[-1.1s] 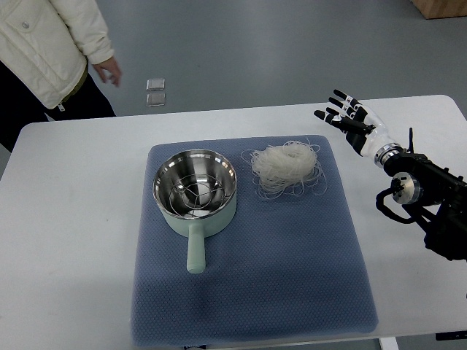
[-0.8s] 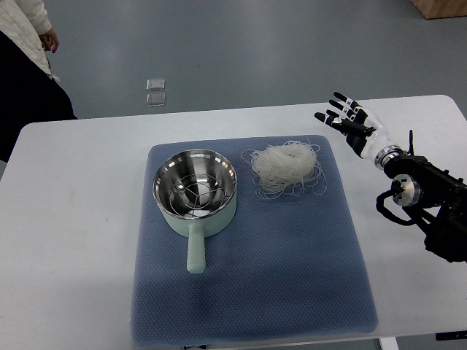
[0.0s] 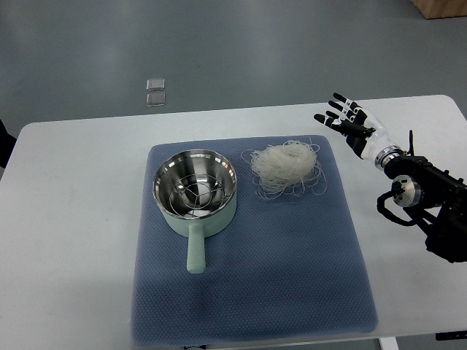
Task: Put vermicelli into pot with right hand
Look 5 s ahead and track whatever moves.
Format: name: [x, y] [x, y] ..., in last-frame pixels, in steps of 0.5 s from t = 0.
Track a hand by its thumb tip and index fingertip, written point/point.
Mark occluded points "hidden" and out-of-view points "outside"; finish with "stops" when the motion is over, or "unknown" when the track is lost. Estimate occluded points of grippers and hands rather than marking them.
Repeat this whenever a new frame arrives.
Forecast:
white vermicelli bundle: [285, 166] [285, 166] [285, 166] [285, 166] [285, 166] [285, 167] [284, 165] [270, 127] [209, 106] [191, 149] [190, 175]
right robot hand: [326, 122]/[314, 117] [327, 121]/[315, 116] [328, 120]/[317, 115] [293, 120]/[290, 76] [290, 157]/[257, 114] [297, 178]/[263, 143] [295, 178]/[270, 145] [283, 131]/[267, 98] [226, 112]/[202, 71] [213, 150]/[181, 109] [232, 132]/[211, 81]

